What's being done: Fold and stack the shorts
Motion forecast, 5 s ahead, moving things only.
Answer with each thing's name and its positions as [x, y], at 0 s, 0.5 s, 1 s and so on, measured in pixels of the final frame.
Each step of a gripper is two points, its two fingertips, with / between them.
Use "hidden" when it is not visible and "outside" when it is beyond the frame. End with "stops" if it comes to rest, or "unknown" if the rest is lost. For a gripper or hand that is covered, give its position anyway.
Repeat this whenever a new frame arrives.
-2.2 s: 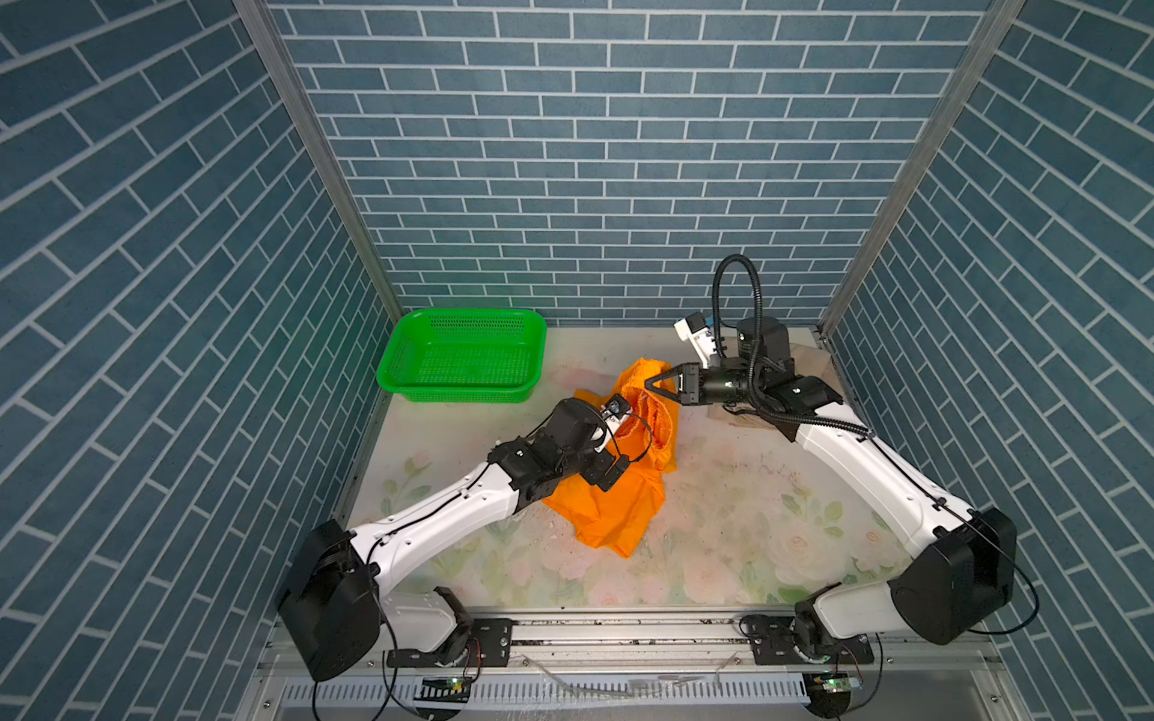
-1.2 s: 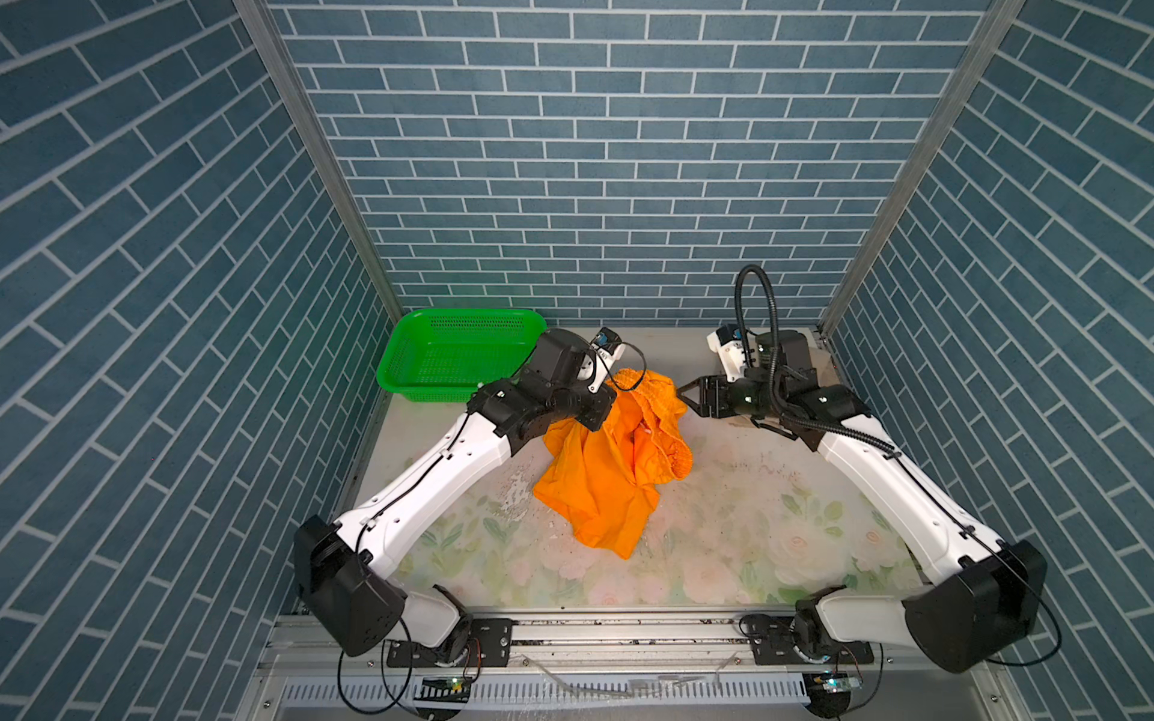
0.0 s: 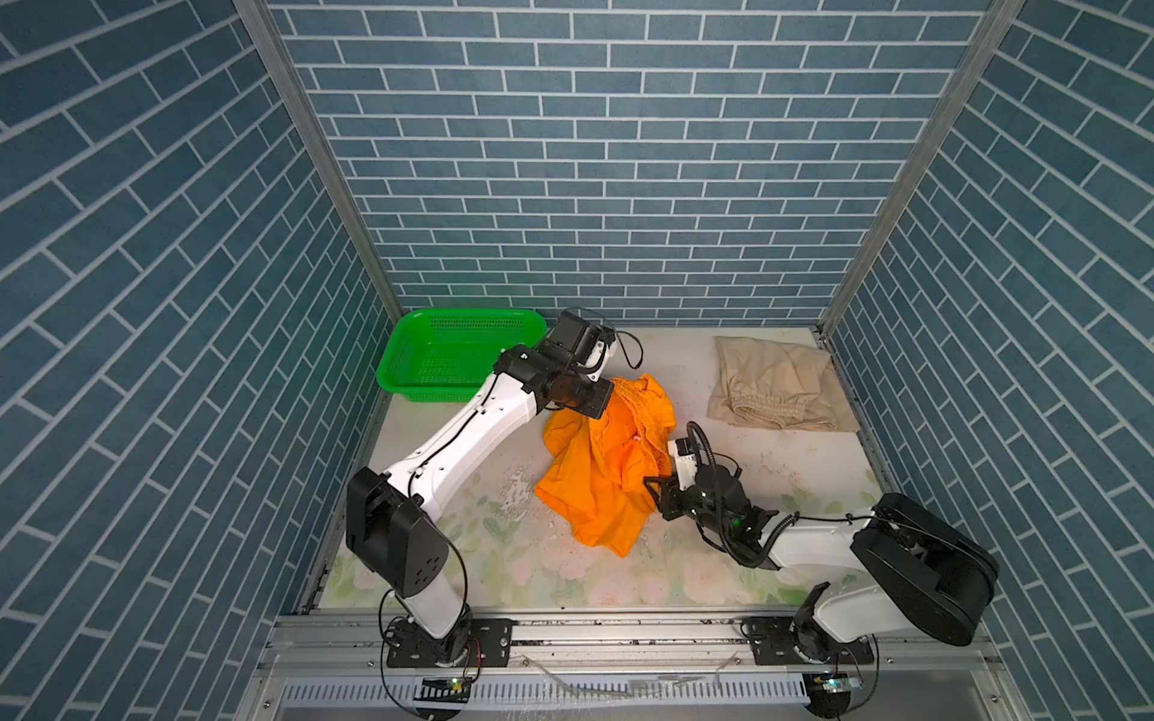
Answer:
orange shorts: [609, 461] [609, 436] [620, 371] [647, 429] [652, 449] [641, 445] stops
robot's left gripper: [600, 398]/[602, 399] [560, 377]/[562, 378] [547, 313]/[550, 315] [515, 351]/[518, 354] [545, 339]/[547, 341] [556, 348]/[559, 349] [509, 342]/[554, 351] [591, 481]/[631, 501] [622, 509]/[654, 527] [635, 517]/[643, 521] [636, 520]/[642, 524]
robot's right gripper: [645, 479]/[656, 476] [714, 378]/[716, 378] [737, 314]/[739, 313] [805, 354]/[807, 352] [748, 333]/[750, 332] [697, 338]/[699, 337] [690, 327]/[715, 323] [713, 473]/[743, 472] [719, 482]/[751, 481] [719, 497]/[740, 494] [726, 493]/[736, 491]

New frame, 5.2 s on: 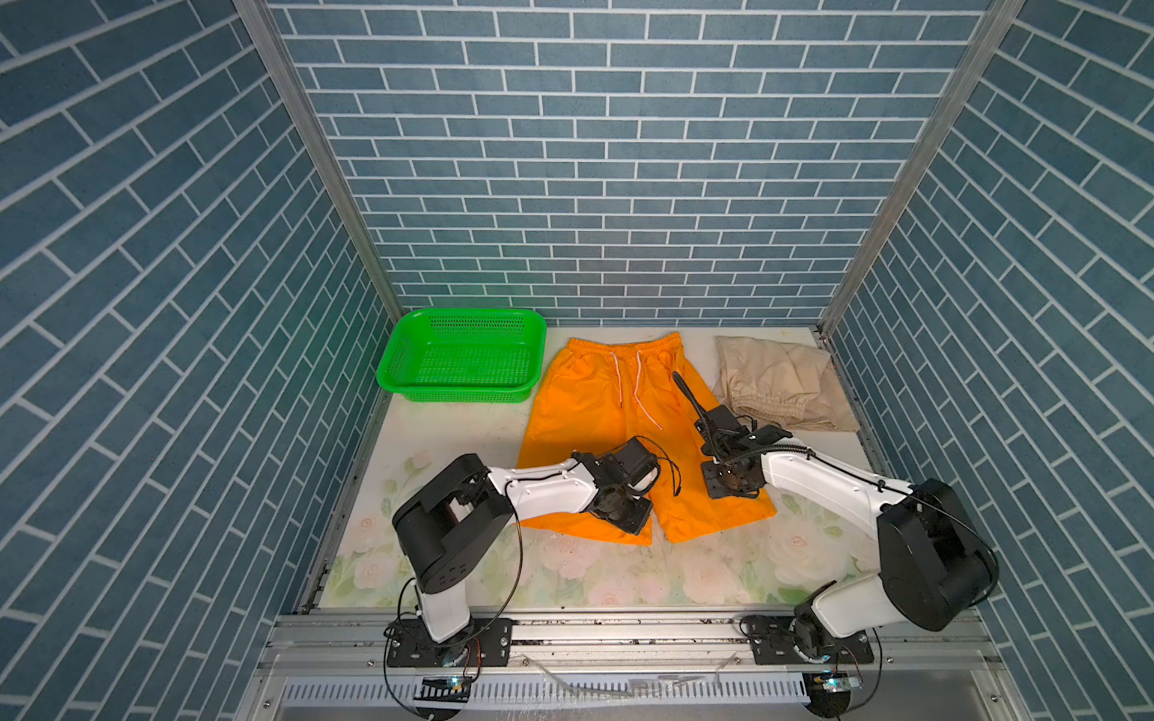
robot's left gripper: [635, 521]/[642, 525] [636, 522]/[642, 525] [635, 524]/[640, 527] [635, 525]/[640, 527] [644, 525]/[648, 528] [645, 528]/[649, 530] [647, 528]/[651, 530] [651, 530]/[654, 532] [692, 507]/[731, 536] [563, 379]/[605, 386] [529, 370]/[571, 375]
robot's right gripper: [714, 486]/[733, 482] [692, 454]/[711, 450] [710, 440]/[711, 440] [746, 414]/[746, 414] [746, 422]/[773, 425] [728, 476]/[759, 474] [741, 477]/[742, 477] [788, 473]/[800, 479] [767, 428]/[790, 441] [677, 472]/[700, 469] [661, 478]/[683, 473]

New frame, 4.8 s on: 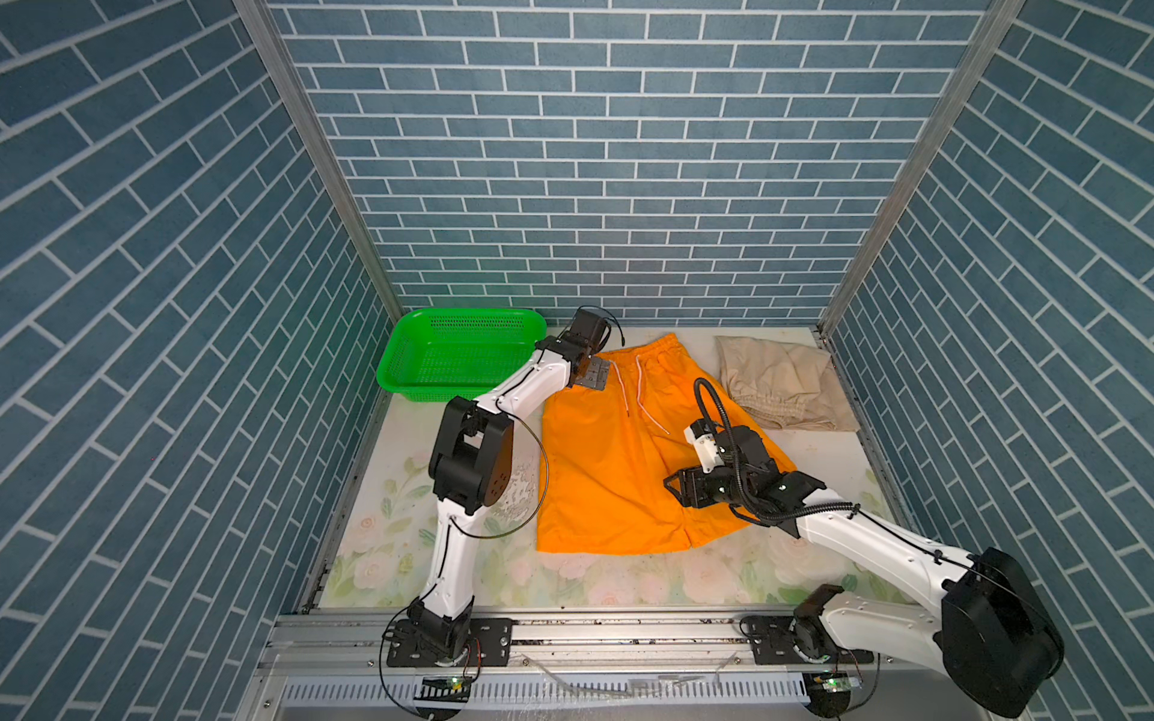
green plastic basket: [463, 353] [463, 353] [463, 353] [463, 353] [468, 356] [487, 370] [476, 379] [471, 379] [469, 377] [458, 382] [440, 392]
robot's left gripper: [555, 365]/[594, 374] [461, 400]/[506, 385] [441, 407]/[477, 379] [452, 401]/[485, 374] [464, 399]/[483, 386] [446, 417]/[462, 412] [393, 421]/[441, 410] [494, 378]/[534, 366] [514, 368]/[551, 359] [489, 407]/[530, 407] [455, 446]/[501, 448]
robot's right gripper: [665, 483]/[687, 478] [651, 482]/[672, 475] [642, 483]/[660, 475] stops

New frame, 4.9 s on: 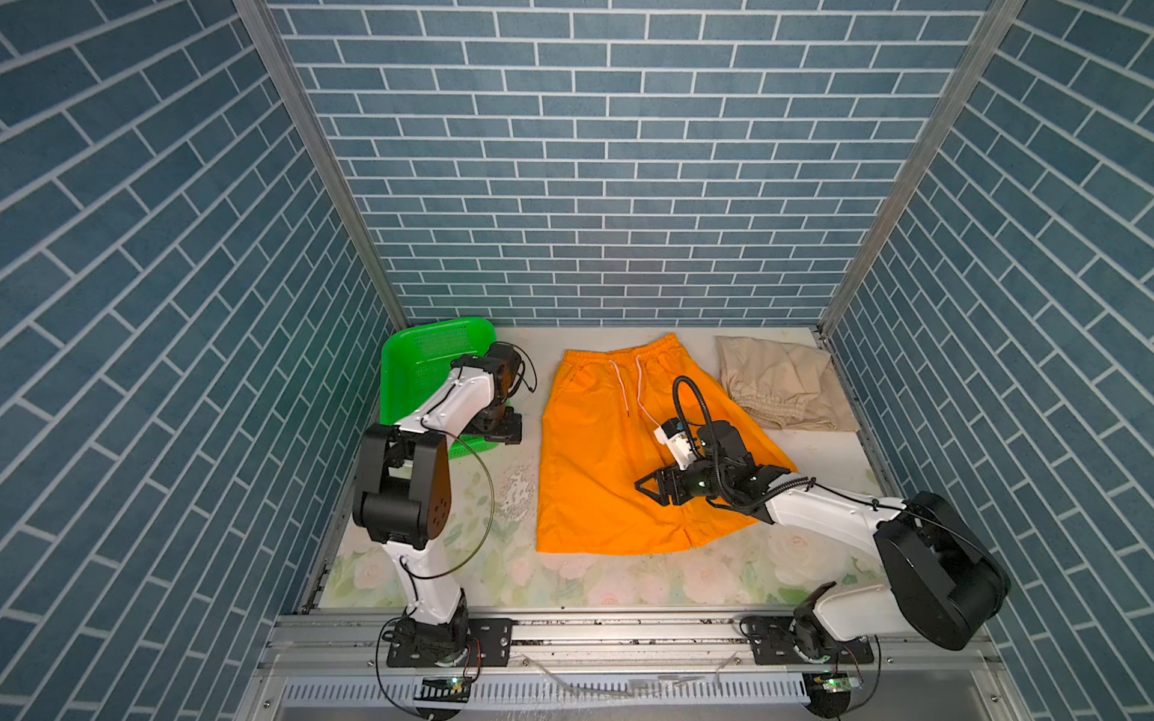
orange shorts: [647, 454] [647, 454] [647, 454] [647, 454] [646, 454] [644, 454] [640, 456] [628, 468] stops
green plastic basket: [444, 389] [426, 404] stops
robot's left gripper: [459, 440]/[505, 442] [453, 441]/[502, 438] [548, 351]/[590, 353] [558, 345]/[595, 346] [553, 365]/[588, 364] [565, 370]/[567, 369] [546, 381]/[548, 381] [528, 392]/[530, 391] [508, 403]/[524, 399] [558, 342]/[596, 349] [576, 358]/[608, 366]
robot's right gripper: [635, 486]/[653, 478] [646, 485]/[668, 478] [668, 490]/[691, 486] [680, 490]/[705, 487] [679, 491]/[704, 489] [667, 498]/[693, 493] [580, 569]/[593, 533] [634, 524]/[661, 503] [761, 452]/[796, 467] [757, 456]/[781, 470] [763, 458]/[768, 462]

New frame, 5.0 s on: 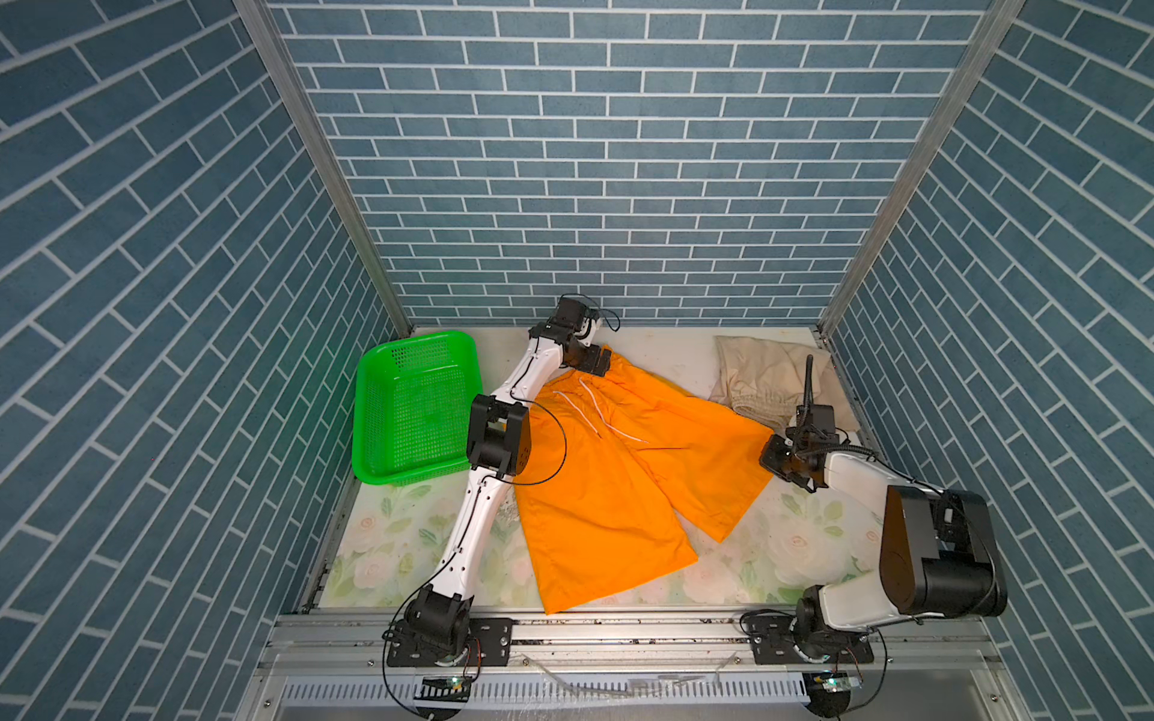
orange shorts: [620, 472] [617, 472] [610, 459] [606, 452] [606, 452] [606, 452] [613, 449] [630, 442] [642, 437] stops
robot's left gripper: [576, 358]/[608, 366] [584, 365]/[585, 366] [537, 347]/[540, 347] [509, 344]/[550, 343] [443, 395]/[490, 384] [424, 413]/[470, 396] [431, 409]/[476, 392] [487, 423]/[531, 414] [495, 464]/[535, 449] [506, 464]/[537, 450] [516, 454]/[519, 452]
robot's right gripper: [763, 458]/[768, 462] [754, 450]/[754, 450] [737, 381]/[746, 382] [659, 433]/[683, 423] [585, 588]/[597, 553] [558, 592]/[574, 558] [582, 576]/[583, 574] [662, 552]/[663, 552] [699, 540]/[700, 540] [704, 539]/[704, 539] [718, 520]/[719, 520]

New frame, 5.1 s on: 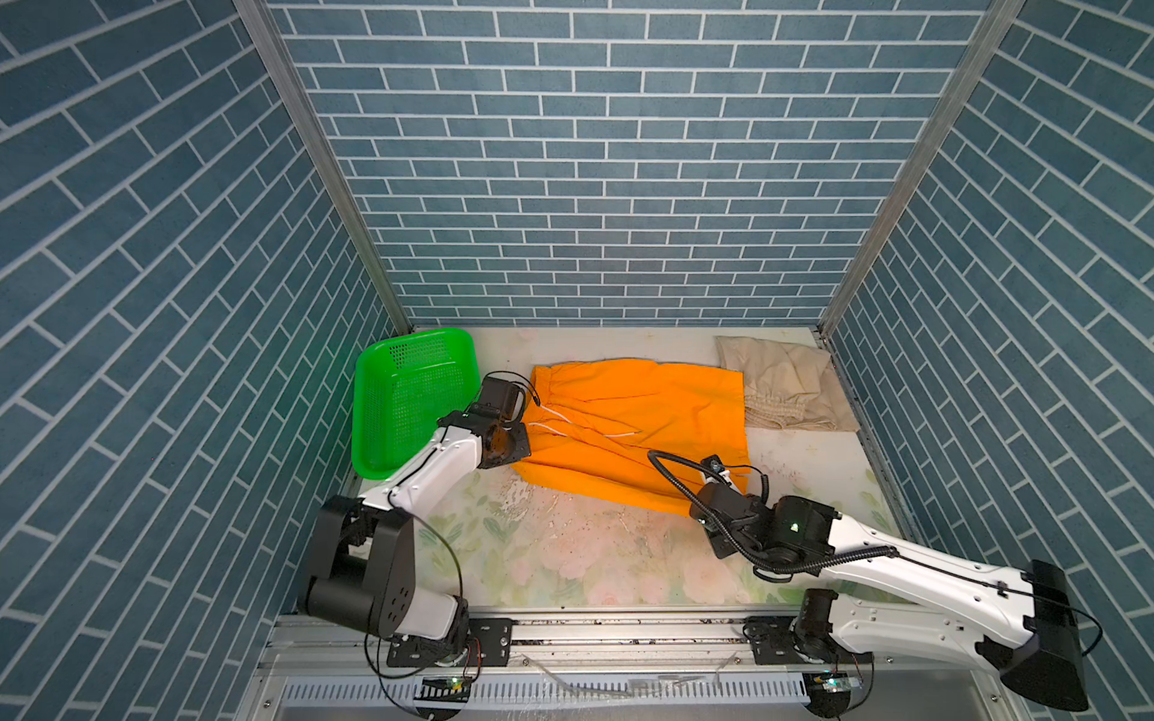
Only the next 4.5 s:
orange shorts: [642, 433] [624, 436] [629, 438] [625, 437] [617, 435] [615, 434] [615, 434] [620, 438] [638, 452] [638, 452]
robot's left gripper: [511, 451]/[514, 451] [483, 449]/[487, 449] [489, 437]/[493, 437] [495, 410]/[499, 410] [472, 398]/[503, 403] [473, 383]/[518, 383] [494, 382]/[537, 375] [494, 394]/[537, 387] [500, 408]/[543, 401] [519, 399]/[557, 395]
robot's right gripper: [719, 515]/[720, 515] [726, 486]/[727, 485] [741, 439]/[742, 438] [713, 394]/[713, 394] [690, 390]/[698, 386] [697, 401]/[724, 397] [699, 467]/[726, 472] [707, 479]/[708, 480] [743, 487]/[764, 499] [727, 414]/[746, 418]

